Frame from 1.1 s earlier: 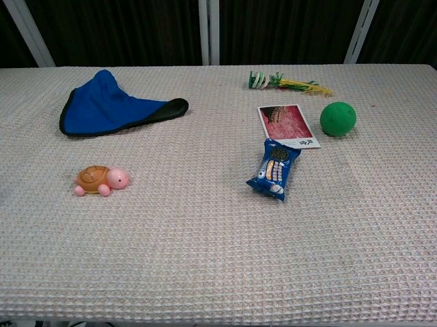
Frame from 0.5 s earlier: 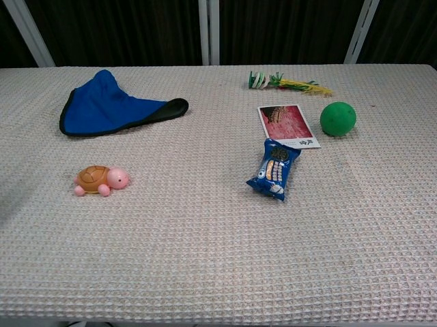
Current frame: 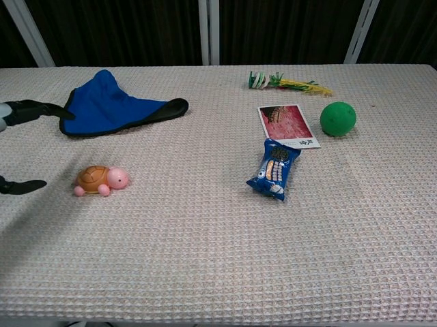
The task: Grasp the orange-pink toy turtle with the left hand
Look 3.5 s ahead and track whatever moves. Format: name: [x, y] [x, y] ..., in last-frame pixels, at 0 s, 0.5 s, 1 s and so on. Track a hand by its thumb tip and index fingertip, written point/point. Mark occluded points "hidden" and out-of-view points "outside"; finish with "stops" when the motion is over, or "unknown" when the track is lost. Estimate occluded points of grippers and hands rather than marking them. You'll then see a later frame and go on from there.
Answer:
left robot hand: [45, 183]/[74, 117] [72, 188]/[98, 139] [83, 189]/[98, 163] [94, 189]/[100, 171] [94, 187]/[103, 162] [96, 190]/[108, 160] [98, 187]/[99, 170] [98, 187]/[97, 170]

